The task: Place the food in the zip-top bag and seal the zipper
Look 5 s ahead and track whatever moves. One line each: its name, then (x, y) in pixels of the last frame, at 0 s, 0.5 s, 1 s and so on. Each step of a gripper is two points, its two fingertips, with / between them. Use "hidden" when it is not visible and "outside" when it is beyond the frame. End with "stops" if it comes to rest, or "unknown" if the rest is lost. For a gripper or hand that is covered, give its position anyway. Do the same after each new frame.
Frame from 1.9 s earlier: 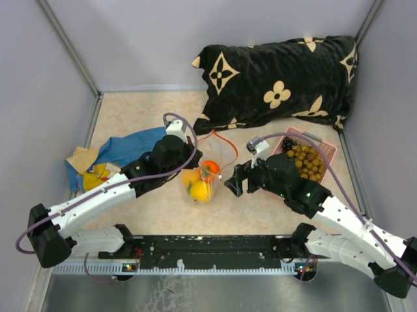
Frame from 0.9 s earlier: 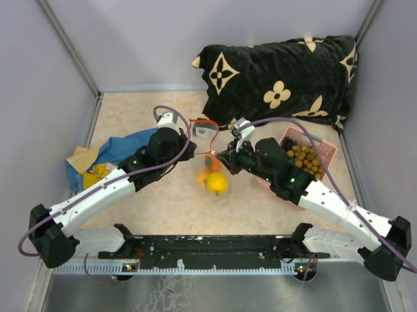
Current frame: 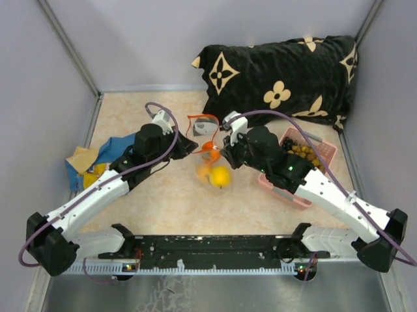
yellow lemon: (220, 176) (216, 184) (212, 188) (216, 178) (210, 175) (195, 178) (192, 174) (192, 172) (188, 174) stops
red-orange fruit: (210, 151) (211, 156) (212, 158) (209, 155) (207, 157) (206, 162) (211, 164) (210, 164) (206, 162) stops
yellow-orange peach: (205, 172) (202, 175) (200, 176) (207, 165) (204, 159) (195, 160) (200, 156) (201, 154) (195, 155) stops
robot's left gripper: (196, 144)/(196, 144) (195, 149)/(195, 149) (196, 150)/(196, 150) (194, 151)/(194, 151) (190, 152)/(190, 152) (192, 146)/(192, 146) (201, 141)/(201, 141) (196, 146)/(196, 146) stops
robot's right gripper: (221, 151)/(221, 151) (225, 153)/(241, 142) (220, 141)/(232, 137) (204, 130)/(204, 130) (227, 135)/(227, 135) (227, 144)/(229, 143) (234, 155)/(236, 154) (239, 152)/(251, 148) (271, 164)/(284, 167) (284, 167)/(296, 174) (285, 170)/(294, 178)

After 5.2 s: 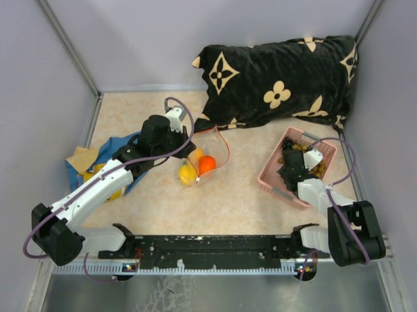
bunch of brown longans: (306, 164) (308, 164) (302, 163) (297, 170) (297, 171) (296, 171) (300, 165) (297, 153) (291, 139) (256, 135) (222, 142)
robot's left gripper: (195, 147)/(195, 147) (195, 147)/(195, 147) (196, 148)/(196, 148) (196, 148)/(196, 148) (196, 148)/(196, 148) (196, 148)/(196, 148) (196, 148)/(196, 148) (197, 149)/(197, 149) (199, 151)/(199, 151) (201, 150)/(201, 150) (204, 146)/(204, 146)
robot's right gripper: (286, 170)/(291, 174) (292, 170)/(292, 170) (292, 170)/(293, 170) (282, 178)/(292, 184) (285, 177)/(298, 187) (285, 178)/(294, 184) (293, 176)/(296, 178) (300, 165)/(304, 167) (286, 153)/(291, 154) (251, 149)/(254, 149) (218, 158)/(220, 157)

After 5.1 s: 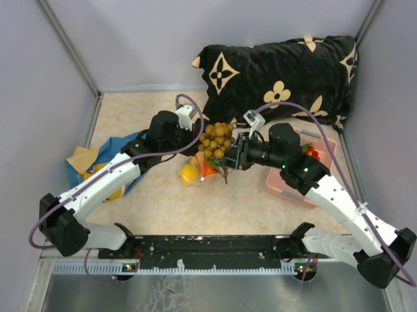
clear zip-top bag with red zipper: (207, 159) (207, 161) (207, 162) (208, 162) (210, 162) (211, 161) (212, 161) (214, 160) (215, 159) (217, 159) (219, 157)
yellow lemon: (190, 174) (191, 173) (190, 171) (192, 172) (194, 174) (197, 175) (199, 177) (202, 178) (204, 180) (208, 179) (212, 176)
red-orange fruit: (209, 168) (209, 170) (208, 173) (210, 173) (212, 173) (214, 173) (216, 174) (218, 174) (221, 174) (224, 172) (227, 169)
bunch of brown longans: (217, 144) (214, 156) (214, 162) (215, 161) (215, 160) (215, 159) (215, 157) (215, 156) (216, 155) (216, 154) (217, 151)
robot's right gripper: (216, 159)/(218, 159) (214, 170)/(217, 170) (215, 176)/(218, 176) (215, 165)/(224, 164) (220, 165)/(231, 162) (233, 156)/(241, 154) (232, 180)/(240, 178) (230, 173)/(230, 173) (233, 148)/(234, 148) (237, 152)/(237, 152) (245, 146)/(245, 146)

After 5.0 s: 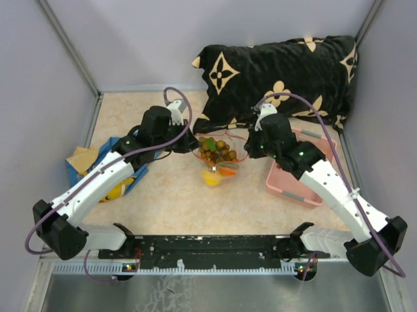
clear zip-top bag with red zipper: (219, 157) (219, 160) (219, 162) (221, 162) (228, 157) (228, 156) (226, 158) (225, 159) (223, 161) (221, 163) (220, 164)
yellow lemon: (212, 176) (208, 177) (205, 179) (207, 177) (219, 170) (220, 169) (217, 171) (214, 172) (210, 173) (207, 175) (203, 176)
red-orange fruit: (227, 169) (225, 172) (222, 176) (224, 174) (235, 163) (236, 161) (233, 163) (230, 166) (227, 168) (224, 171) (221, 173)
bunch of brown longans: (217, 151) (217, 155) (218, 159) (220, 161) (226, 158) (227, 157) (226, 158) (225, 159) (224, 160) stops
robot's left gripper: (200, 144)/(200, 144) (202, 149)/(202, 149) (204, 149)/(204, 149) (206, 144)/(209, 145) (205, 153)/(217, 154) (203, 159)/(211, 159) (205, 157)/(205, 157) (204, 154)/(204, 154) (207, 158)/(207, 158) stops
robot's right gripper: (245, 146)/(245, 146) (241, 149)/(246, 147) (229, 153)/(241, 147) (233, 137)/(233, 137) (237, 133)/(237, 133) (238, 134)/(239, 134) (246, 134)/(246, 134) (241, 141)/(250, 138) (220, 165)/(229, 161) (221, 172)/(230, 169) (228, 178)/(239, 174)

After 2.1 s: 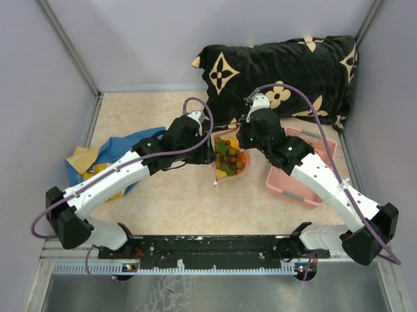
clear zip-top bag with red zipper: (229, 155) (228, 157) (226, 158) (224, 160) (223, 161) (221, 163) (219, 165) (217, 166) (216, 168) (214, 169) (212, 171)
yellow lemon: (223, 168) (219, 170) (216, 171) (213, 172) (209, 174) (206, 175) (202, 177) (199, 178) (196, 179) (192, 181) (189, 182)
red-orange fruit: (238, 159) (235, 162) (232, 164) (229, 167) (226, 169) (223, 171) (220, 174) (217, 176) (213, 179) (210, 181) (207, 184)
bunch of brown longans: (228, 157) (227, 158) (226, 158) (225, 159) (224, 160) (223, 161) (222, 162) (221, 163) (220, 163) stops
robot's left gripper: (204, 156)/(215, 157) (206, 164)/(212, 165) (203, 152)/(203, 152) (205, 155)/(205, 155) (208, 159)/(208, 159) (209, 160)/(209, 160) (209, 160)/(209, 160) (209, 160)/(209, 160) (206, 163)/(206, 163) stops
robot's right gripper: (237, 134)/(237, 134) (238, 135)/(239, 135) (246, 135)/(248, 135) (238, 144)/(247, 140) (220, 170)/(230, 166) (223, 174)/(233, 171) (228, 178)/(237, 174) (226, 173)/(226, 173) (221, 171)/(223, 171) (229, 164)/(237, 161) (232, 156)/(243, 152)

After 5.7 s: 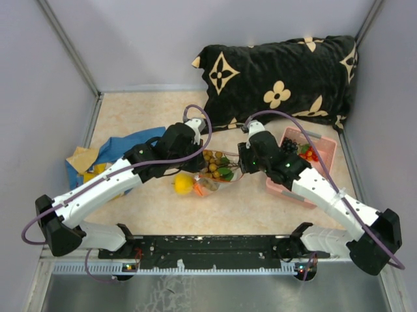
yellow lemon: (184, 184) (185, 184) (187, 185) (188, 185) (189, 185) (191, 186) (192, 186) (194, 186) (195, 187) stops
red-orange fruit: (203, 187) (204, 187) (205, 187) (207, 187) (208, 187) (209, 187) (211, 187) (212, 187) (214, 187) stops
robot's left gripper: (206, 164)/(206, 164) (207, 165)/(207, 165) (204, 164)/(204, 164) (197, 161)/(203, 163) (215, 144)/(227, 153) (223, 146)/(234, 153) (229, 157)/(237, 163) (228, 155)/(228, 155) (220, 163)/(220, 163) (218, 164)/(226, 169) (218, 156)/(231, 163)
robot's right gripper: (239, 163)/(246, 161) (236, 158)/(241, 156) (235, 148)/(235, 148) (235, 146)/(236, 146) (235, 146)/(235, 146) (236, 146)/(236, 146) (236, 146)/(236, 146) (240, 145)/(240, 145) (239, 145)/(239, 145) (241, 148)/(241, 147) (236, 146)/(236, 146)

